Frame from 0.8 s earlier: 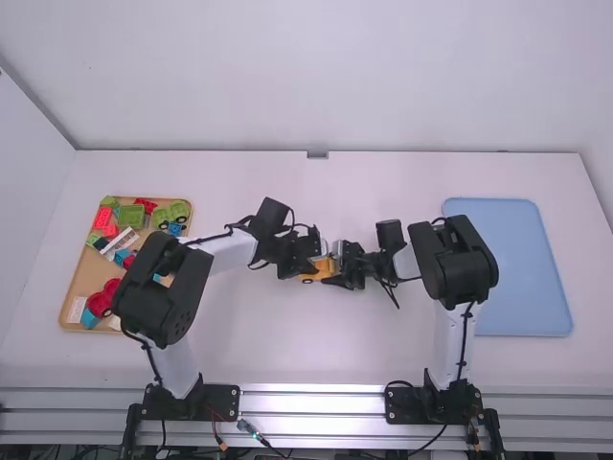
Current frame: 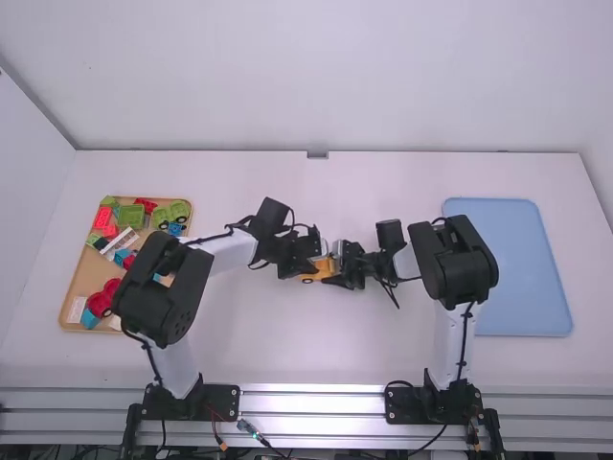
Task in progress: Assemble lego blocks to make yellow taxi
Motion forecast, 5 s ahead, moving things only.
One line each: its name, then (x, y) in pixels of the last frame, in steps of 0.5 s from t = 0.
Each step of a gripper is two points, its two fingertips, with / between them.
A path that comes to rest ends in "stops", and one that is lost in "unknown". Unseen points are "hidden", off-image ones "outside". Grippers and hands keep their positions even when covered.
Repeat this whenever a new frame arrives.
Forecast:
yellow lego taxi: (319, 269) (319, 269) (318, 269) (350, 256) (404, 234) (459, 222) (505, 245) hidden hidden hidden (492, 260)
robot's left gripper: (315, 260)/(316, 270) (315, 262)/(316, 276) (312, 255)/(314, 275) (279, 220)/(288, 256) (257, 213)/(269, 247) (253, 199)/(268, 233) (248, 197)/(266, 228) (236, 192)/(262, 215) (208, 197)/(244, 202) (197, 220)/(228, 221) (200, 254)/(218, 255)
robot's right gripper: (322, 278)/(324, 259) (322, 279)/(323, 260) (321, 279)/(322, 260) (321, 279)/(322, 260) (350, 247)/(357, 229) (461, 232)/(482, 227) (492, 259)/(513, 264) (477, 261)/(515, 270) (466, 225)/(511, 231) (448, 219)/(483, 223) (424, 256)/(442, 256)

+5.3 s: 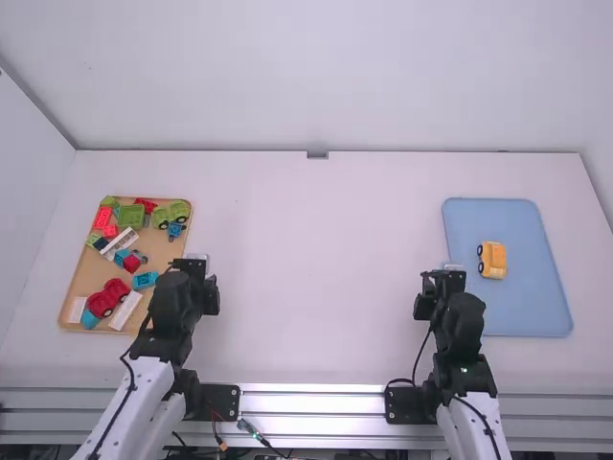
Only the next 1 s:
robot's left gripper: (204, 276)/(214, 277) (208, 284)/(208, 284) (202, 270)/(202, 270)
robot's right gripper: (425, 275)/(434, 275) (433, 271)/(433, 271) (439, 264)/(439, 264)

